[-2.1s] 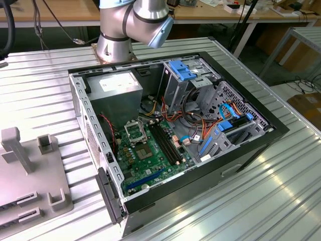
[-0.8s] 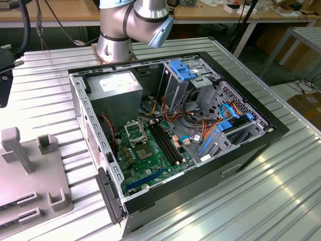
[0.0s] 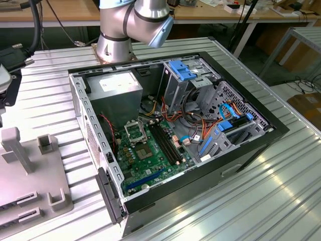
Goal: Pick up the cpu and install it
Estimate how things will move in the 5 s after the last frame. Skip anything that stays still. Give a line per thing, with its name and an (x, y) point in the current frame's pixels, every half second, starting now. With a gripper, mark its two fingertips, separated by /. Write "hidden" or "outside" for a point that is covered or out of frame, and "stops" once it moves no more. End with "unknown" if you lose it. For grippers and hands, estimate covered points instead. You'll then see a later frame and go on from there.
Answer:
gripper: outside (2, 122)/outside (7, 121)/outside (12, 120)/outside (14, 120)/outside (14, 120)/outside (14, 119)/outside (13, 117)/outside (13, 117)/outside (13, 117)/outside (16, 116)/outside

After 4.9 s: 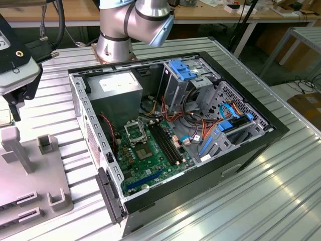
square silver CPU: (2, 118) (5, 118) (8, 117) (13, 116) (18, 115) (22, 114) (28, 114) (33, 113) (39, 111) (45, 110) (49, 109)
gripper: (16, 116)/outside (20, 116)/outside (24, 115)/outside (28, 114)/outside (33, 113)/(5, 118) (37, 112)/(9, 117) (43, 111)/(15, 115) (47, 110)/(21, 114) (52, 109)/(26, 113) (58, 108)/(33, 112) (63, 107)/(38, 111)

